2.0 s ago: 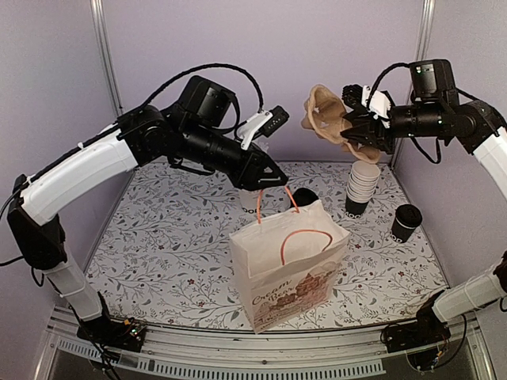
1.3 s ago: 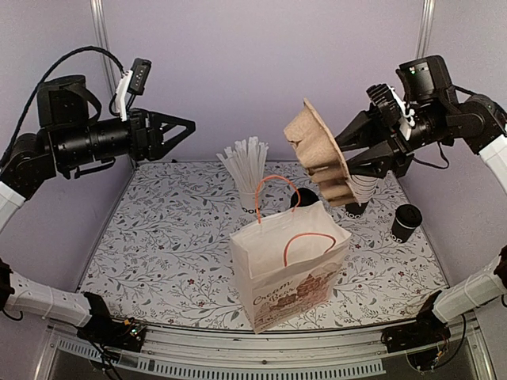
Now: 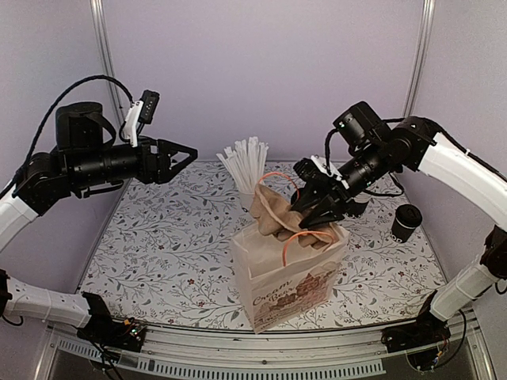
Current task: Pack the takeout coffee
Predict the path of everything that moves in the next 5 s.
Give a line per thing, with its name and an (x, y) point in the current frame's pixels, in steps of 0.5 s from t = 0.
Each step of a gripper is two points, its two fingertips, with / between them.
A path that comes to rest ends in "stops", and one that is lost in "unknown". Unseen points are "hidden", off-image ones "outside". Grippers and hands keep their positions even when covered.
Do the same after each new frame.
white paper bag with orange handles: (288, 264) (292, 264) (296, 263) (299, 262) (303, 261) (307, 259) (311, 259) (313, 259) stops
brown pulp cup carrier: (292, 218) (294, 229) (296, 240) (298, 247) (301, 243) (306, 241) (310, 240) (312, 237) stops
robot's left gripper: (177, 149)/(196, 154) (176, 157)/(194, 162) (176, 163)/(194, 169) (175, 171)/(192, 177) (216, 196)/(233, 197) (249, 228)/(271, 228) (260, 248)/(286, 250) (243, 244)/(270, 245) (234, 219)/(260, 213) (241, 217)/(266, 210) (246, 222)/(272, 217)
robot's right gripper: (300, 226)/(293, 214) (300, 238)/(294, 226) (298, 251)/(293, 240) (301, 253)/(296, 242) (306, 247)/(301, 236) (309, 245)/(305, 235) (311, 243)/(307, 233) (316, 244)/(313, 233) stops

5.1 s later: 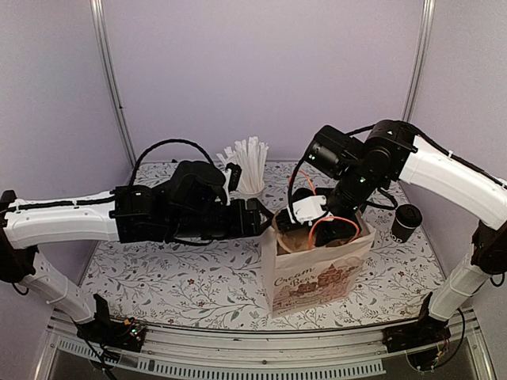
white paper bag with orange handles: (315, 258) (318, 258) (321, 257) (324, 257) (326, 257) (324, 257) (318, 258) (312, 261) (311, 262) (309, 260) (288, 236)
robot's left gripper: (247, 222)/(273, 218) (232, 216)/(259, 216) (208, 187)/(232, 185) (190, 190)/(214, 186) (193, 194)/(217, 191) (194, 201)/(218, 199) (196, 203)/(218, 203) (247, 187)/(270, 199) (274, 181)/(294, 198) (284, 199)/(294, 210) (270, 198)/(270, 198)
robot's right gripper: (318, 244)/(314, 233) (320, 244)/(317, 233) (320, 253)/(317, 242) (321, 274)/(317, 264) (317, 289)/(314, 279) (316, 297)/(312, 285) (312, 291)/(306, 269) (305, 263)/(294, 237) (315, 251)/(302, 222) (339, 205)/(330, 171) (369, 170)/(376, 149)

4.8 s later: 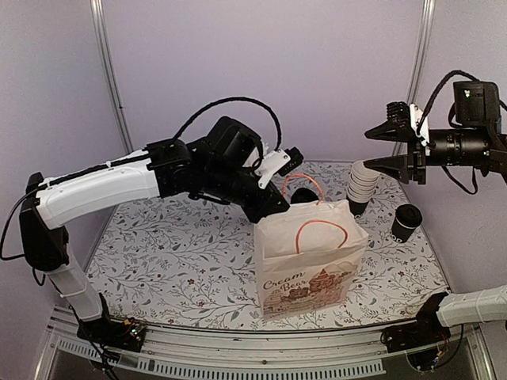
white paper bag with orange handles: (308, 258) (260, 208) (268, 244) (278, 267) (275, 259) (272, 245) (269, 238) stops
brown pulp cup carrier: hidden (251, 221) (254, 239) (264, 255) (265, 257) (269, 259) hidden hidden hidden hidden hidden
robot's left gripper: (286, 207)/(286, 207) (241, 177)/(241, 177) (253, 227)/(253, 227) (263, 249)/(263, 250) (241, 201)/(241, 201) (250, 204)/(250, 205) (242, 180)/(249, 190) (193, 148)/(213, 170) (148, 183)/(172, 191) (148, 178)/(171, 185) (149, 178)/(171, 185)
robot's right gripper: (364, 164)/(366, 136) (362, 207)/(370, 191) (363, 213)/(369, 196) (361, 217)/(367, 200) (362, 216)/(368, 198) (363, 212)/(370, 196) (363, 212)/(370, 195) (362, 213)/(370, 195) (362, 158)/(371, 147) (353, 173)/(360, 166) (353, 176)/(359, 171)

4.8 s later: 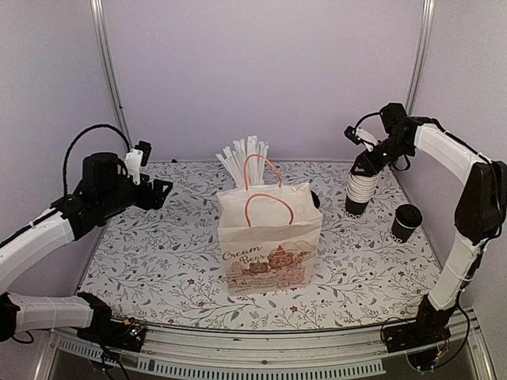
robot's right gripper: (353, 172)/(359, 167) (355, 177)/(359, 174) (356, 177)/(358, 176) (357, 177)/(358, 176) (357, 176)/(358, 176) (362, 168)/(371, 162) (405, 207)/(425, 199) (401, 217)/(421, 211) (401, 215)/(421, 210) stops

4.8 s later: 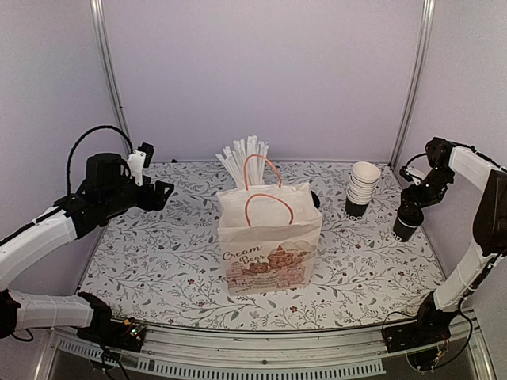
white paper bag with orange handles: (269, 238) (269, 238) (269, 238) (269, 238) (269, 238) (269, 238) (269, 240) (272, 249) (279, 266) (289, 278) (291, 278)
black lidded coffee cup: (407, 222) (407, 222) (409, 205) (413, 158) (377, 144) (336, 169) (307, 201) hidden hidden (325, 255) (313, 265)
robot's left gripper: (150, 180)/(173, 188) (150, 180)/(173, 188) (150, 180)/(173, 188) (149, 181)/(172, 188) (199, 173)/(213, 189) (242, 167)/(255, 185) (249, 186)/(257, 198) (261, 211)/(265, 221) (251, 177)/(253, 197) (254, 217)/(265, 230) (268, 224)/(278, 234)
robot's right gripper: (402, 212)/(419, 206) (402, 214)/(421, 208) (403, 216)/(420, 210) (413, 171)/(428, 164) (386, 141)/(394, 123) (360, 173)/(355, 148) (317, 216)/(308, 186) (304, 241)/(293, 208) (325, 271)/(310, 239) (339, 281)/(322, 251) (332, 279)/(315, 250)

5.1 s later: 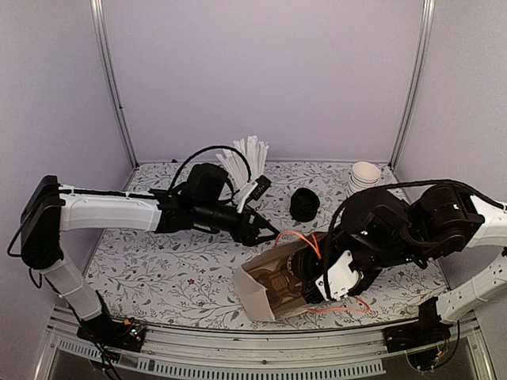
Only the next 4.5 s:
white paper bag with orange handles: (291, 275) (292, 270) (292, 267) (295, 272) (299, 282) (299, 284) (299, 285) (302, 288) (305, 287) (306, 282)
brown pulp cup carrier: (280, 282) (280, 281) (280, 281) (283, 272) (282, 272) (281, 273) (281, 274) (281, 275) hidden hidden
black lidded coffee cup: (309, 264) (311, 257) (312, 253) (322, 262) (323, 266) (321, 267) (317, 269) (315, 275) (308, 279) hidden
robot's left gripper: (268, 225)/(278, 235) (237, 163)/(248, 192) (297, 210)/(301, 236) (314, 214)/(314, 214) (323, 224)/(326, 237) (287, 200)/(289, 225) (266, 215)/(276, 224) (268, 233)/(278, 240) (267, 241)/(277, 247) (270, 243)/(278, 249)
robot's right gripper: (331, 278)/(313, 249) (336, 269)/(320, 238) (335, 269)/(319, 238) (344, 278)/(325, 253) (338, 279)/(320, 255) (338, 279)/(320, 256) (331, 281)/(313, 260) (333, 287)/(313, 268) (326, 285)/(308, 265) (324, 282)/(307, 260)

